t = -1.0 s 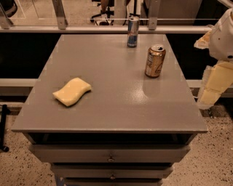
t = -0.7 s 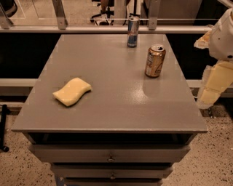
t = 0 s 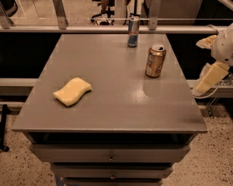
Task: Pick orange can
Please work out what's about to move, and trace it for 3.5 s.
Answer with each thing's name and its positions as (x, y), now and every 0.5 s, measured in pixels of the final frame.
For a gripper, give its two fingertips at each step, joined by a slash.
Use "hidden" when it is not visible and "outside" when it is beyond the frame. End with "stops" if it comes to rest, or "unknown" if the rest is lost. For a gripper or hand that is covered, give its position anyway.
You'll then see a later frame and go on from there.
orange can: (155, 61) (155, 61) (155, 61) (155, 61) (155, 61) (156, 60) (157, 51) (158, 43)
robot gripper: (194, 94)/(197, 44) (184, 82)/(191, 41) (168, 76)/(178, 42) (154, 74)/(165, 45) (145, 72)/(156, 49) (141, 70)/(151, 54) (143, 60)/(151, 48) (143, 52)/(152, 40)

